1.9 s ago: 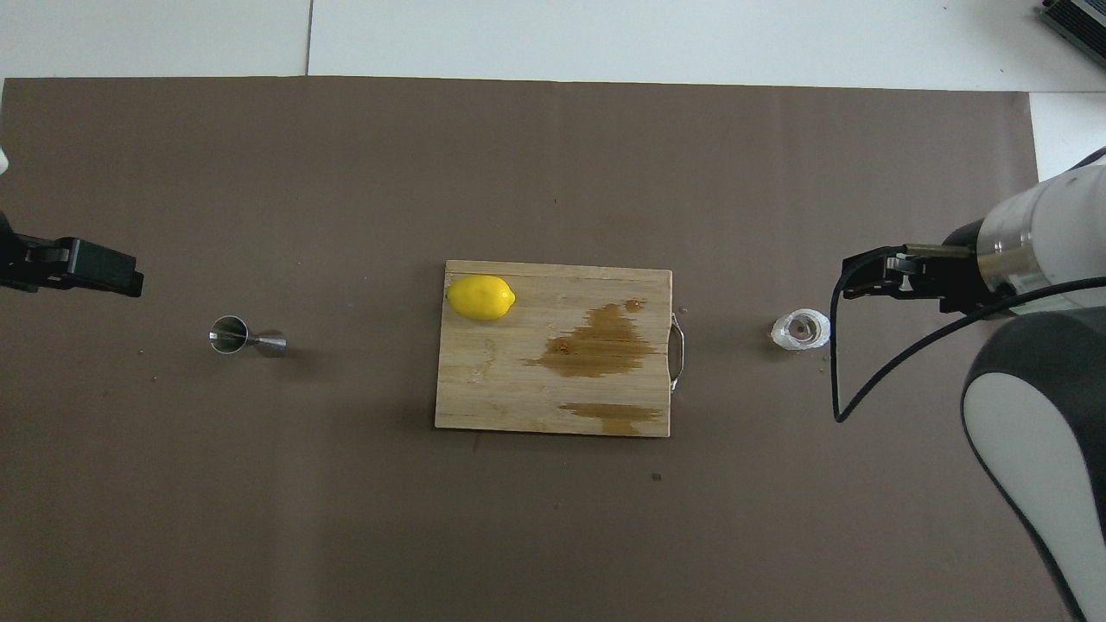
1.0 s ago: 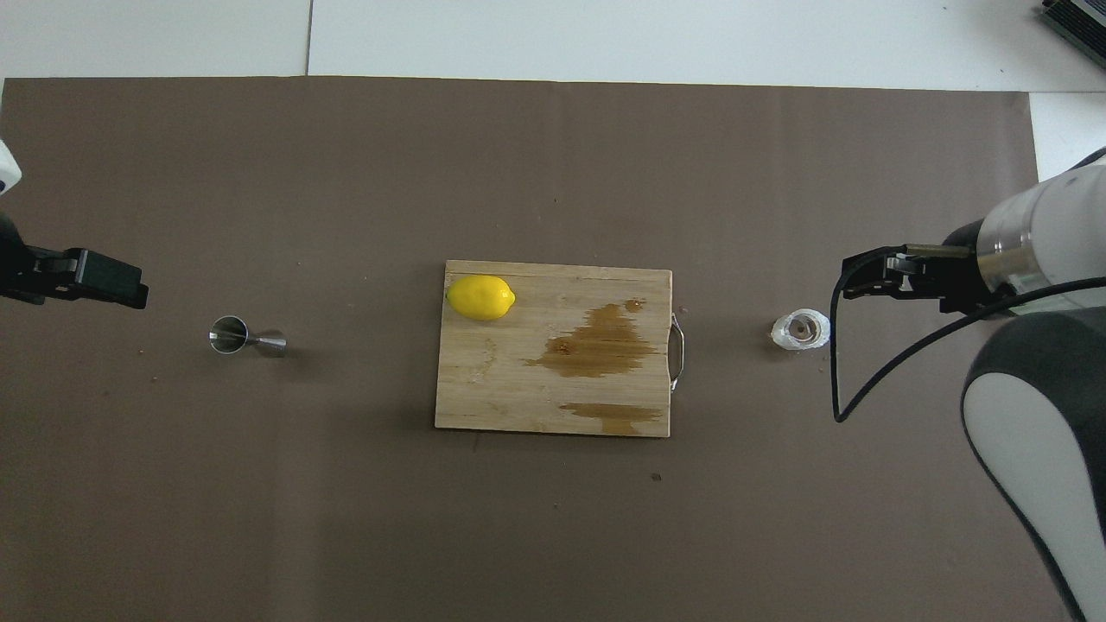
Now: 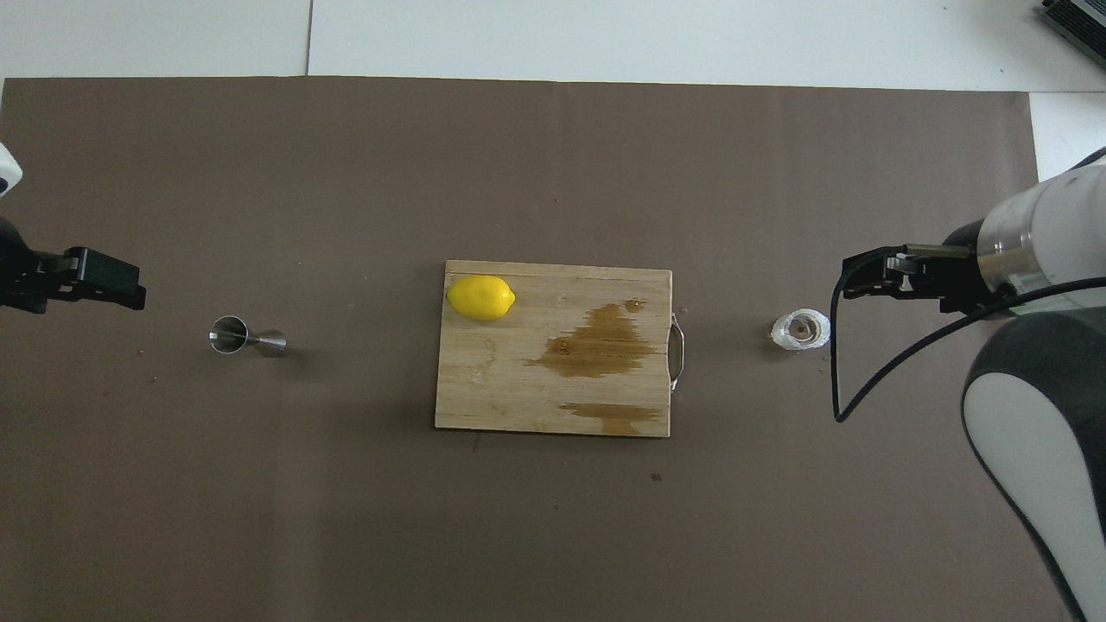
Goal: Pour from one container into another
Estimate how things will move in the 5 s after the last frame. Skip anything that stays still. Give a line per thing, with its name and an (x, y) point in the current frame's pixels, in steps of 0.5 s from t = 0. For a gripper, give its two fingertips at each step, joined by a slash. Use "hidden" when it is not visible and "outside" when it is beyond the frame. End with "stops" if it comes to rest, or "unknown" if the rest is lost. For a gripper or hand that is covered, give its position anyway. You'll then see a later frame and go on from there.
robot's left gripper: (128, 297)/(34, 301) (167, 320)/(94, 345) (179, 347)/(109, 375) (182, 371)/(114, 403) (185, 343)/(137, 392) (187, 308)/(157, 373) (181, 303)/(156, 370) (189, 308)/(164, 378) (193, 295)/(174, 364) (205, 300)/(188, 370) (209, 297)/(198, 365)

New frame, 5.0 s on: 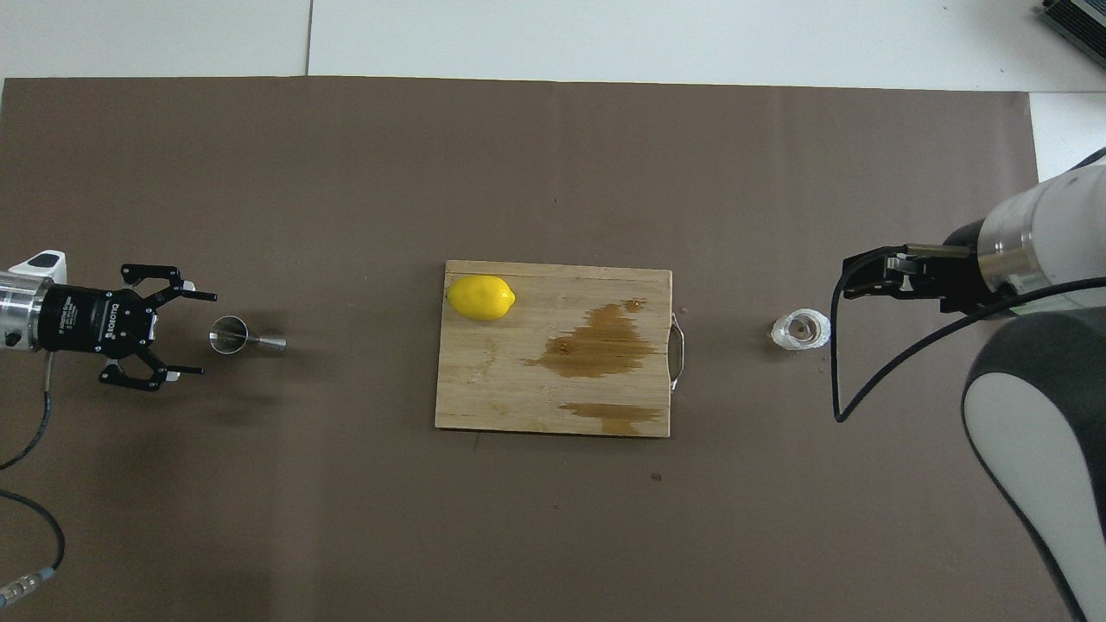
steel jigger: (245, 339) (245, 339) (245, 339) (245, 339) (245, 339) (246, 335) (248, 329) (279, 315) (353, 301) (424, 290) (536, 290)
robot's left gripper: (209, 297)/(197, 365) (217, 292)/(210, 359) (226, 292)/(220, 359) (228, 292)/(222, 359) (231, 298)/(227, 352) (235, 306)/(233, 342) (235, 306)/(233, 342) (256, 290)/(254, 327) (353, 271)/(349, 310) (411, 262)/(407, 302) (540, 249)/(545, 289)

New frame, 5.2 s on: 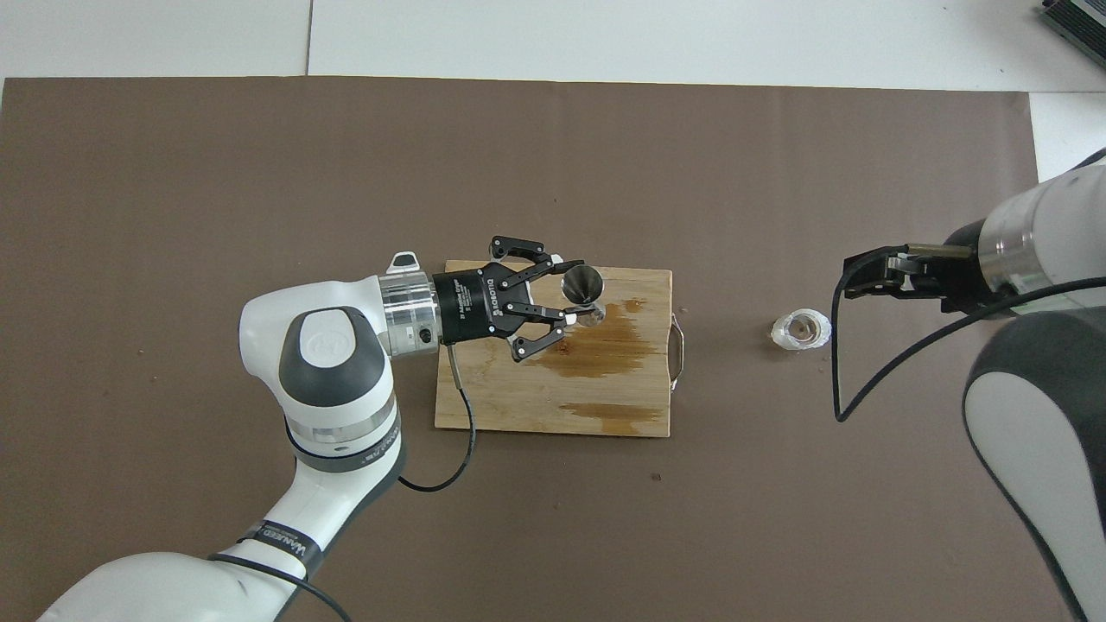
steel jigger: (584, 292) (612, 322) (616, 340) stops
robot's left gripper: (580, 263)/(589, 301) (606, 299)/(618, 334) (613, 318)/(624, 354) (613, 326)/(622, 361) (604, 312)/(619, 371) (607, 299)/(626, 369) (602, 289)/(610, 365) (572, 297)/(560, 370) (532, 303)/(500, 368) (474, 293)/(419, 339) (415, 273)/(347, 312)
robot's right gripper: (943, 300)/(853, 287) (943, 299)/(853, 287) (943, 299)/(853, 287) (943, 300)/(853, 287) (952, 299)/(861, 286) (959, 303)/(870, 288) (955, 299)/(871, 318) (932, 289)/(880, 351) (864, 300)/(852, 370) (832, 302)/(832, 365) (812, 311)/(812, 371)

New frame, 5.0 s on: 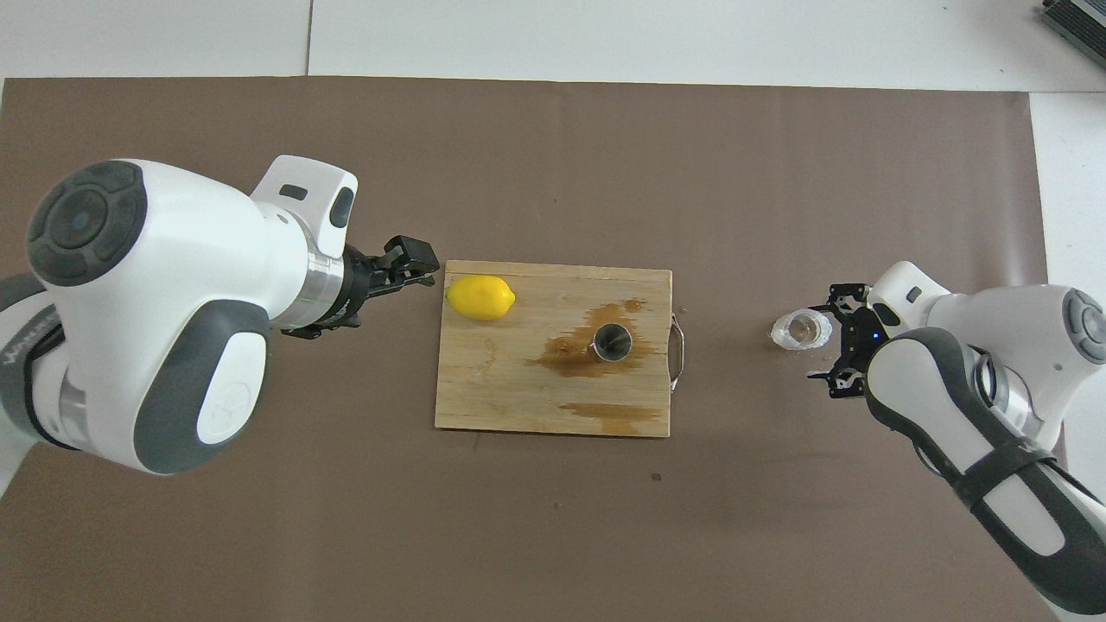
small clear glass: (800, 330) (798, 339) (771, 334) (755, 320) (738, 315) (698, 307) (668, 313) (644, 328) (641, 331) (638, 338) hidden
robot's left gripper: (423, 274)/(355, 314) (300, 281)/(223, 314) (179, 284)/(91, 315) (167, 287)/(74, 317) (161, 289)/(69, 319) (155, 290)/(60, 310) (143, 293)/(42, 298) (130, 295)/(29, 295) (125, 295)/(24, 295) (113, 296)/(12, 299) (112, 295)/(11, 298)
robot's right gripper: (812, 311)/(812, 371) (806, 321)/(805, 367) (783, 323)/(782, 345) (772, 319)/(772, 321) (758, 313)/(758, 315) (719, 307)/(719, 309) (691, 316)/(690, 318) (673, 324)/(673, 326) stops

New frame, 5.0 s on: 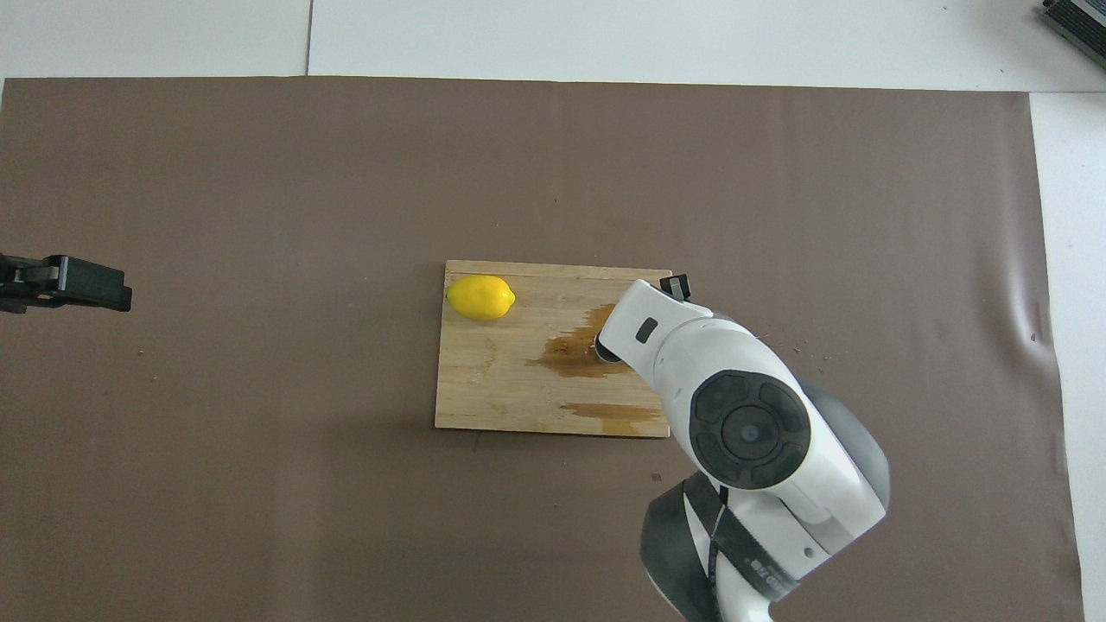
small clear glass: hidden hidden hidden hidden hidden hidden hidden (650, 332) (682, 324) (748, 324) (808, 328)
robot's right gripper: (674, 317)/(675, 319) (673, 320)/(674, 322) (677, 320)/(678, 322) (680, 319)/(680, 321) (681, 324)/(681, 326) (671, 328)/(671, 330) (668, 330)/(669, 332) (677, 328)/(677, 331) (713, 317)/(714, 320) (775, 311)/(776, 313) (825, 322)/(825, 324)

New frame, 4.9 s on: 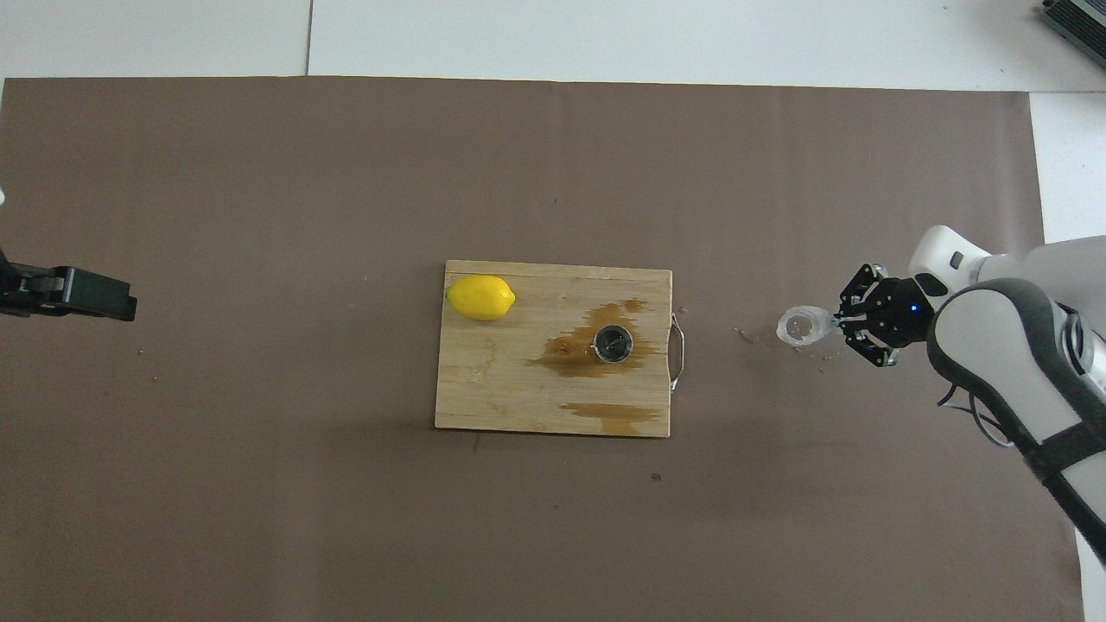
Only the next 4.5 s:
small clear glass: (805, 327) (817, 335) (826, 342) (850, 347) stops
robot's right gripper: (820, 319)/(820, 322) (832, 330)/(832, 333) (842, 319)/(844, 351) (931, 231)/(923, 302) (981, 177)/(942, 254) (942, 170)/(874, 222) (933, 214)/(845, 225) (967, 246)/(874, 241) (980, 275)/(886, 267) (991, 292)/(898, 279)

